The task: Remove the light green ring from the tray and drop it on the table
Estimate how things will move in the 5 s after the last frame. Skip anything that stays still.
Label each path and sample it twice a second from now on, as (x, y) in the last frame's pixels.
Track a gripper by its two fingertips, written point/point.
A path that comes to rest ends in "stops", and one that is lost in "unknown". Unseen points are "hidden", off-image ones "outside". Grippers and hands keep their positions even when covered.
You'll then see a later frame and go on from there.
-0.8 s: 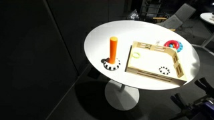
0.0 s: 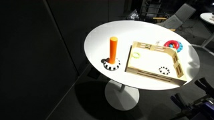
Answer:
gripper: outside outside outside/(207, 6) (210, 11)/(199, 12) (209, 12)/(198, 13) (194, 20)/(183, 22) (174, 29)/(164, 32) (162, 39)/(153, 43) (154, 46)/(146, 49) (150, 48)/(141, 52) (146, 48)/(138, 52)

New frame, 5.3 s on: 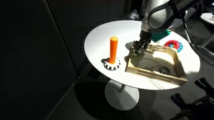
light green ring: (136, 55) (136, 55) (137, 54) (136, 52) (137, 47) (144, 40) (155, 37) (156, 40) (150, 44) stops
gripper: (144, 49)/(136, 53) (144, 49)/(136, 53) (141, 49)/(137, 51) (140, 50)/(138, 51) (139, 46)/(138, 46) (144, 37)/(143, 37) (159, 36)/(157, 37) (171, 37)/(168, 38) (176, 35)/(167, 38) (176, 35)/(166, 37) (193, 26)/(185, 27)

